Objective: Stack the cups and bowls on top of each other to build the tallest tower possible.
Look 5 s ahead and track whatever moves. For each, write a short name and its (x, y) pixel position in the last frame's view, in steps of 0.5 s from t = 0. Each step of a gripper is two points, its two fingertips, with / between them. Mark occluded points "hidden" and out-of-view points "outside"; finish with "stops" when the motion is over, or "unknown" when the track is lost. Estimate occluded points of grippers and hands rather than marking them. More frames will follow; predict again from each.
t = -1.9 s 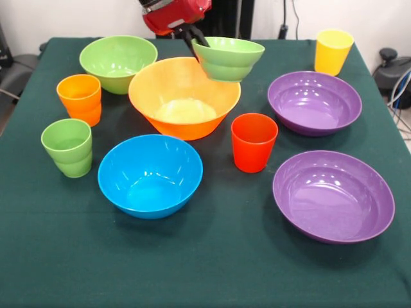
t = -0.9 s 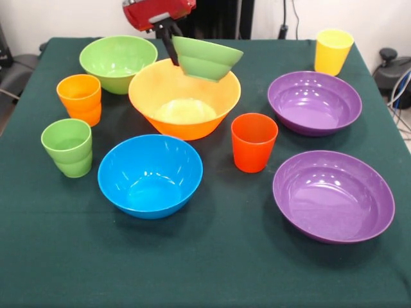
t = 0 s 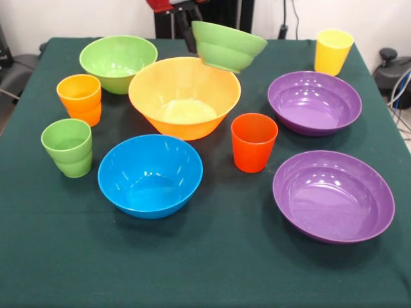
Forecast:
small green bowl: (229, 46) (266, 74) (249, 117) (233, 149) (225, 153) (222, 137) (211, 101) (195, 85) (196, 95) (206, 136) (214, 151)
blue bowl: (150, 176) (150, 176) (150, 176) (150, 176) (150, 176) (150, 176) (150, 176) (150, 176) (150, 176) (150, 176) (166, 171)
black two-finger gripper: (194, 53)/(206, 46) (227, 81)/(238, 75) (210, 121)/(224, 115) (195, 150)/(210, 142) (188, 153)/(204, 144) (187, 136)/(202, 129) (175, 101)/(189, 96) (159, 84)/(175, 80) (159, 94)/(175, 88) (170, 135)/(186, 128) (182, 151)/(196, 146)

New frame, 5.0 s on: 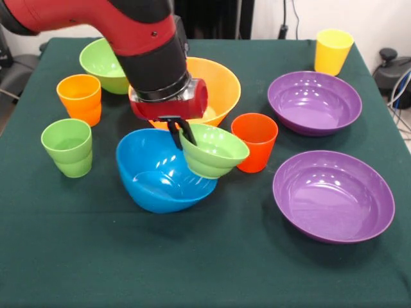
small green bowl: (214, 151) (232, 135) (240, 118) (213, 118) (186, 118) (180, 119) (182, 137) (173, 161) (156, 185) (138, 206) (122, 221)
blue bowl: (166, 171) (150, 185) (150, 185) (150, 185) (150, 185) (150, 185) (152, 181) (148, 175) (155, 180) (141, 196) (127, 210)
red-orange cup: (254, 142) (266, 133) (266, 132) (259, 127) (252, 118) stops
black two-finger gripper: (182, 151)/(196, 146) (200, 135)/(215, 133) (208, 121)/(221, 117) (183, 119)/(195, 117) (157, 116)/(170, 116) (152, 117)/(166, 117) (153, 135)/(166, 136) (145, 159)/(158, 160) (127, 185)/(140, 187) (109, 207)/(122, 210) (93, 220)/(108, 224)

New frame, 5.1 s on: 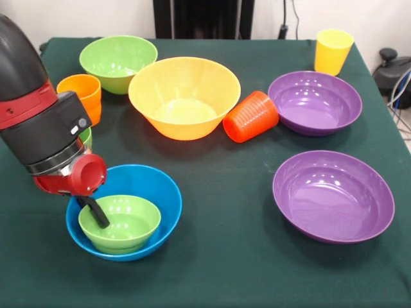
small green bowl: (119, 224) (115, 234) (135, 242) (180, 234) (185, 232) (176, 230) (170, 226) (177, 213) (169, 218) (164, 221) (177, 222)
blue bowl: (124, 212) (118, 222) (128, 228) (174, 222) (181, 220) (175, 219) (170, 217) (172, 215) (169, 214) (170, 216) (182, 225)
black two-finger gripper: (91, 223)/(105, 227) (85, 232)/(100, 236) (100, 233)/(116, 236) (147, 226)/(162, 228) (152, 223)/(166, 223) (143, 221)/(158, 220) (140, 216)/(155, 218) (151, 203)/(165, 207) (148, 207)/(159, 213) (152, 209)/(161, 219) (171, 208)/(178, 218)

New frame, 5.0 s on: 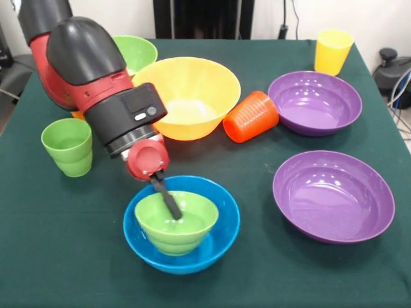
small green bowl: (177, 222) (235, 207) (263, 198) (283, 191) (282, 197) (239, 214) (202, 212) (183, 198) (170, 178) (162, 176) (155, 187)
blue bowl: (182, 225) (207, 220) (223, 222) (205, 246) (202, 251) (174, 268) (164, 280) hidden hidden hidden hidden
red-orange cup: (251, 117) (251, 117) (257, 120) (260, 123) (260, 124) (260, 124) (260, 124) (260, 117) (261, 103) stops
large yellow-orange bowl: (184, 98) (184, 98) (198, 94) (208, 92) (210, 91) (210, 91) (210, 91) (210, 84) (210, 70) stops
shallow purple bowl: (333, 197) (333, 197) (349, 194) (373, 189) (378, 188) (378, 188) (378, 188) (378, 180) (378, 164) stops
orange cup: (84, 101) (90, 100) (81, 99) (77, 99) (76, 99) (76, 99) (76, 99) (76, 93) (75, 79) stops
green cup: (68, 147) (68, 147) (68, 147) (68, 147) (68, 147) (68, 147) (68, 147) (68, 140) (67, 126) stops
black two-finger gripper: (171, 208)/(178, 218) (223, 196)/(231, 204) (248, 190)/(259, 195) (260, 188)/(273, 190) (253, 194)/(266, 195) (208, 208)/(221, 212) (176, 205)/(188, 210) (157, 189)/(169, 194) (143, 168)/(155, 173) (136, 169)/(148, 173) (132, 167)/(156, 175)

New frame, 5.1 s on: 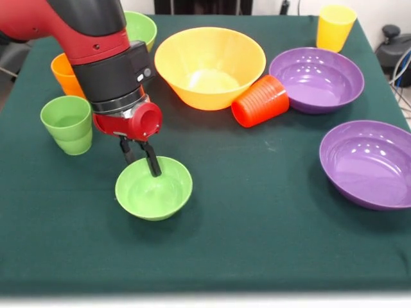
small green bowl: (153, 189) (153, 189) (153, 188) (154, 183) (154, 175) (155, 174) (159, 176) (162, 177) stops
black two-finger gripper: (132, 166)/(157, 175) (132, 166)/(157, 175) (130, 165)/(156, 174) (123, 164)/(151, 169) (114, 163)/(144, 168) (112, 164)/(142, 169) (106, 163)/(136, 167) (95, 155)/(125, 156) (91, 147)/(122, 146) (91, 142)/(124, 141) (97, 140)/(131, 140)

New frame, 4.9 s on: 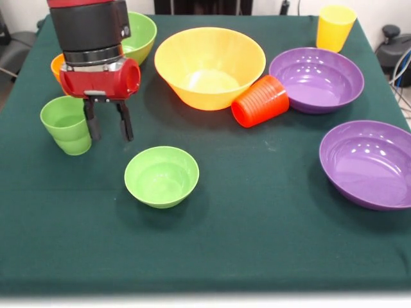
green cup: (67, 124) (67, 124) (66, 124) (60, 124) (58, 123) (59, 121) (59, 120) (58, 119) (46, 106) (44, 103) (44, 103)
black two-finger gripper: (96, 141)/(129, 141) (104, 137)/(137, 139) (92, 142)/(126, 144) (80, 142)/(114, 147) (75, 142)/(108, 147) (75, 142)/(108, 147) (76, 142)/(108, 147) (74, 141)/(108, 146) (74, 141)/(107, 146) stops

